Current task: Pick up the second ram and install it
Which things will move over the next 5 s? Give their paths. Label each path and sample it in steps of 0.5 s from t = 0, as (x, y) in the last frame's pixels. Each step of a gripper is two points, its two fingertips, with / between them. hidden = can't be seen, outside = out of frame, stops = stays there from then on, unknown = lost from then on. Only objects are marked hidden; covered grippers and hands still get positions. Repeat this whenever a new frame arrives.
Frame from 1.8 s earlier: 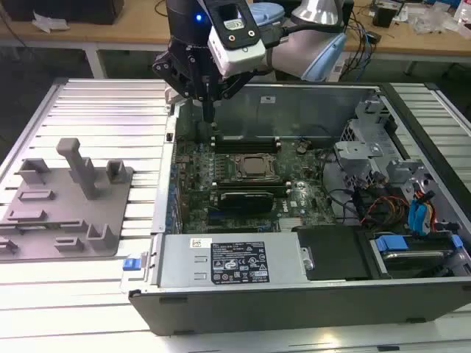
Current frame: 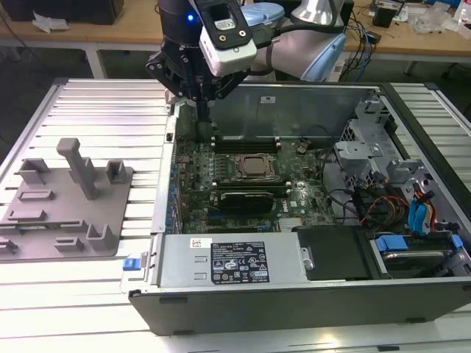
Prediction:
gripper: (202, 132)/(202, 132) (197, 132)/(197, 132) (194, 133)/(194, 133) (189, 133)/(189, 133) (181, 133)/(181, 133) (177, 133)/(177, 133) (172, 133)/(172, 133) (164, 133)/(164, 133) (155, 134)/(155, 134) (146, 134)/(146, 134) (137, 134)/(137, 134)

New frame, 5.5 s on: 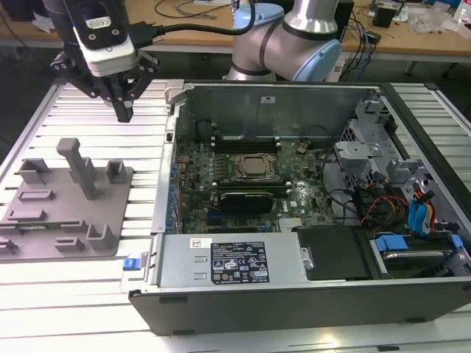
gripper: (127, 134)/(127, 134) (120, 135)/(120, 135) (112, 135)/(112, 135) (104, 135)/(104, 135) (93, 135)/(93, 135) (84, 136)/(84, 136) (78, 137)/(78, 137) (66, 138)/(66, 138) (58, 141)/(58, 141) (47, 144)/(47, 144) (40, 146)/(40, 146)

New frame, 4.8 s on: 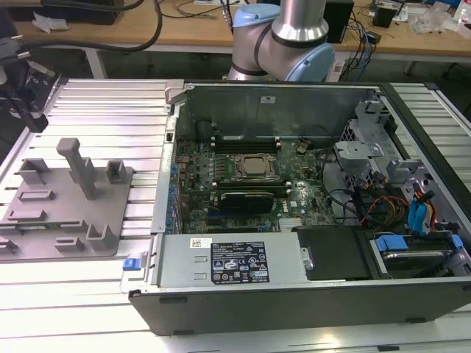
gripper: (42, 146)/(42, 146) (35, 148)/(35, 148) (29, 149)/(29, 149) (24, 152)/(24, 152) (22, 159)/(22, 159) (20, 165)/(20, 165) (19, 173)/(19, 173) (20, 179)/(20, 179) stops

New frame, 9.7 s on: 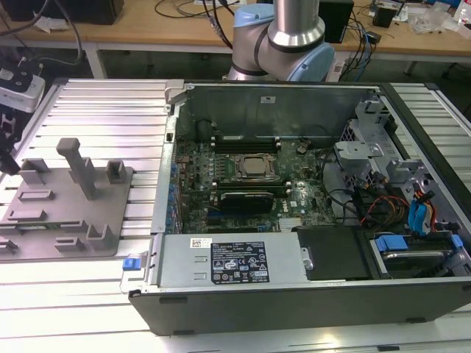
gripper: (16, 187)/(16, 187) (15, 188)/(15, 188) (15, 189)/(15, 189) (15, 190)/(15, 190) (17, 193)/(17, 193) (19, 203)/(19, 203) (21, 207)/(21, 207) (23, 213)/(23, 213) (25, 220)/(25, 220) (27, 227)/(27, 227) (30, 229)/(30, 229)

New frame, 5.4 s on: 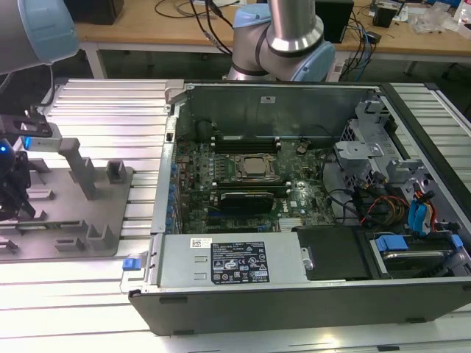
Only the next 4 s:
gripper: (31, 230)/(31, 230) (31, 232)/(31, 232) (32, 233)/(32, 233) (32, 233)/(32, 233) (33, 232)/(32, 235) (35, 227)/(31, 240) stops

